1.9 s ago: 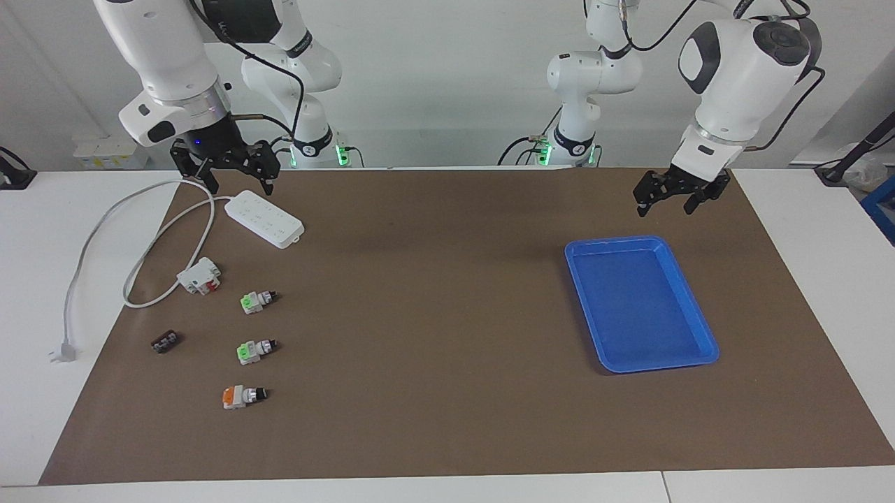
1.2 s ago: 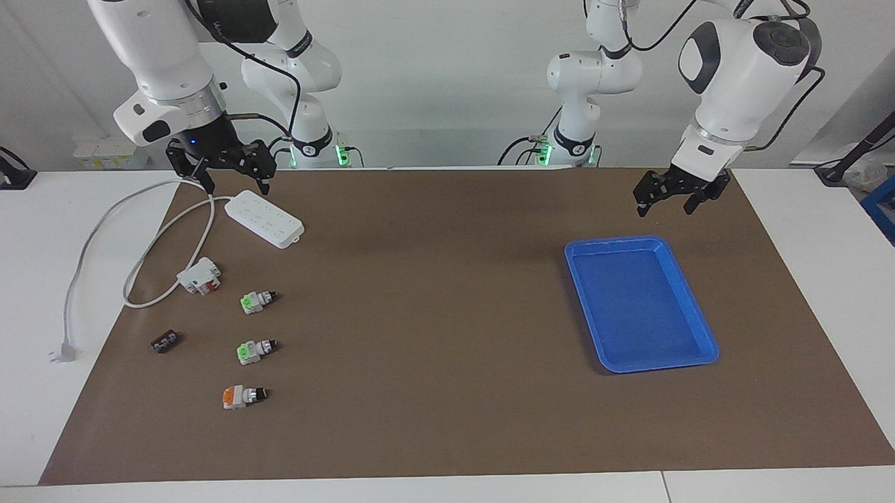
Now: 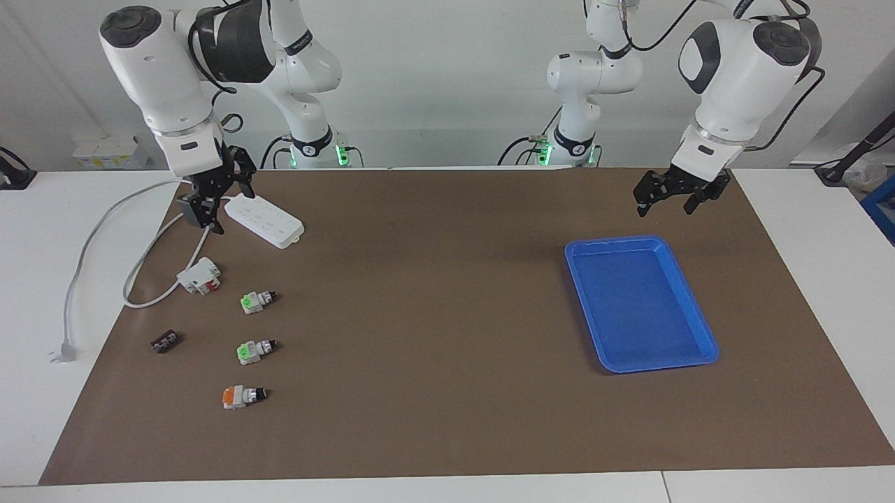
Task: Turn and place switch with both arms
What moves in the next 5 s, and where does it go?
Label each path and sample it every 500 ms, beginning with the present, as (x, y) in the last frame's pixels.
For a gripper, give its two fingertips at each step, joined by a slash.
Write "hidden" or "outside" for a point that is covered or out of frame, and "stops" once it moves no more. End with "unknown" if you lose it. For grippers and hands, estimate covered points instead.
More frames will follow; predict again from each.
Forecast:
green-backed selector switch: (257, 300) (257, 300) (257, 300) (257, 300) (258, 299) (261, 294) (279, 275) (327, 251) (381, 232) (421, 220) (438, 214)
robot's left gripper: (644, 213)/(687, 210) (644, 213)/(687, 210) (644, 213)/(687, 210) (644, 213)/(687, 210) (644, 213)/(687, 210) (642, 212)/(686, 210) (613, 211)/(653, 213) (541, 194)/(573, 205) (484, 187)/(511, 202) (456, 184)/(474, 197) (458, 198)/(473, 209)
robot's right gripper: (221, 232)/(250, 199) (239, 263)/(243, 228) (251, 299)/(240, 269) (249, 311)/(235, 284) (255, 315)/(245, 287) (257, 308)/(254, 295) (270, 289)/(268, 275) (324, 266)/(321, 252) (387, 245)/(384, 232) (425, 236)/(423, 222) (444, 229)/(442, 214)

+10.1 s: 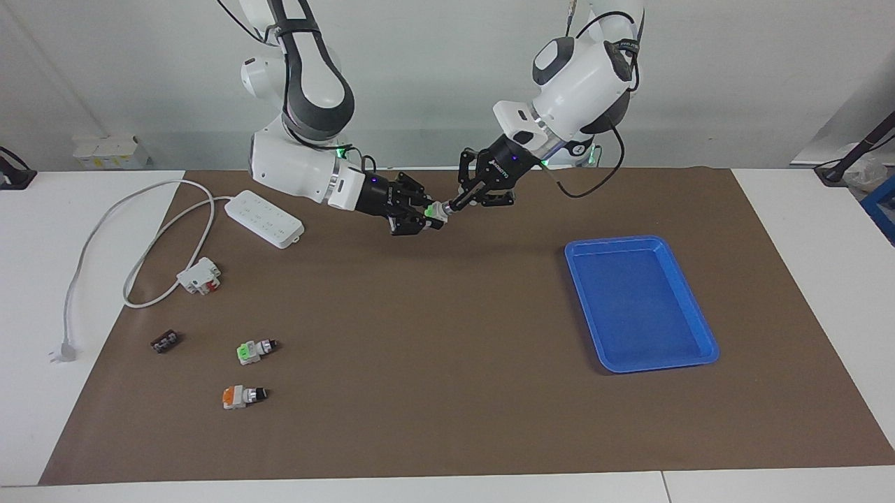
green-backed selector switch: (441, 210) (441, 210) (443, 208) (442, 208) (441, 207) (439, 207) (439, 207) (446, 213) (481, 224) (537, 231) (599, 235)
robot's left gripper: (456, 204)/(459, 206) (458, 204)/(461, 206) (461, 203)/(464, 205) (461, 204)/(463, 204) (460, 203)/(462, 202) (459, 203)/(461, 202) (458, 202)/(460, 201) (459, 202)/(460, 201) (491, 217)/(493, 216) (548, 224)/(551, 223) (611, 225)/(615, 225)
robot's right gripper: (443, 224)/(443, 210) (444, 224)/(444, 209) (446, 223)/(446, 208) (445, 223)/(445, 208) (443, 222)/(443, 207) (442, 222)/(442, 207) (440, 225)/(440, 205) (435, 232)/(435, 197) (422, 238)/(423, 204) (371, 234)/(378, 200) (293, 226)/(320, 191)

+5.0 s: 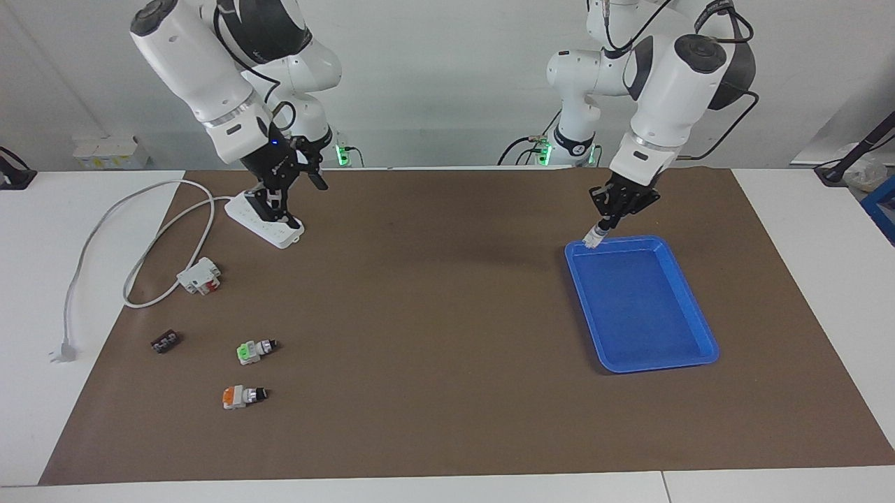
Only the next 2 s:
green-backed selector switch: (596, 235) (631, 249) (640, 288) (648, 295) (652, 298)
robot's left gripper: (607, 225)/(610, 225) (648, 235)/(652, 235) (654, 236)/(670, 237) (651, 204)/(697, 207) (656, 181)/(703, 183)
robot's right gripper: (299, 227)/(325, 191) (248, 222)/(297, 196) (232, 215)/(286, 210) (223, 206)/(275, 207) (225, 202)/(276, 203)

